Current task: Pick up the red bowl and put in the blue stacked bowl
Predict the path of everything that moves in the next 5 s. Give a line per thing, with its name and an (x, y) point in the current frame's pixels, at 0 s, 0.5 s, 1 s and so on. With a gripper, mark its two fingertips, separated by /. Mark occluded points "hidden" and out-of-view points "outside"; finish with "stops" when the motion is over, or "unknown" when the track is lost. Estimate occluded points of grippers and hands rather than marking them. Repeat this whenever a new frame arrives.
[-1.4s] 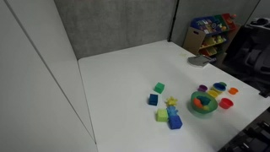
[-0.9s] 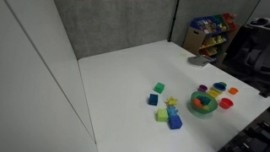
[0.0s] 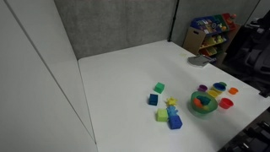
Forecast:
red bowl: (226, 103) (226, 103) (226, 103) (226, 103) (226, 103) (226, 103) (226, 103) (226, 103) (228, 103) (234, 98) (237, 87)
gripper: (268, 41)/(257, 40) (262, 63)/(248, 65) (259, 78)/(244, 81) (258, 79)/(243, 81) (252, 87)/(237, 88) (247, 95)/(233, 96) (244, 100)/(230, 101) (240, 102)/(228, 103) (235, 104)/(231, 104) (240, 99)/(238, 99) (245, 88)/(243, 88)

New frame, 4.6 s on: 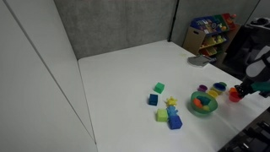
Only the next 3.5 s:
red bowl: (235, 97) (238, 85) (234, 81) (226, 82) (223, 84) (221, 86) (221, 87) (220, 88)
gripper: (242, 98)/(240, 98) (245, 86)/(243, 86) (241, 82)/(239, 82) (232, 83)/(231, 82) (228, 84)/(226, 84) (229, 87)/(225, 87) (232, 86)/(221, 85) (235, 78)/(222, 79)

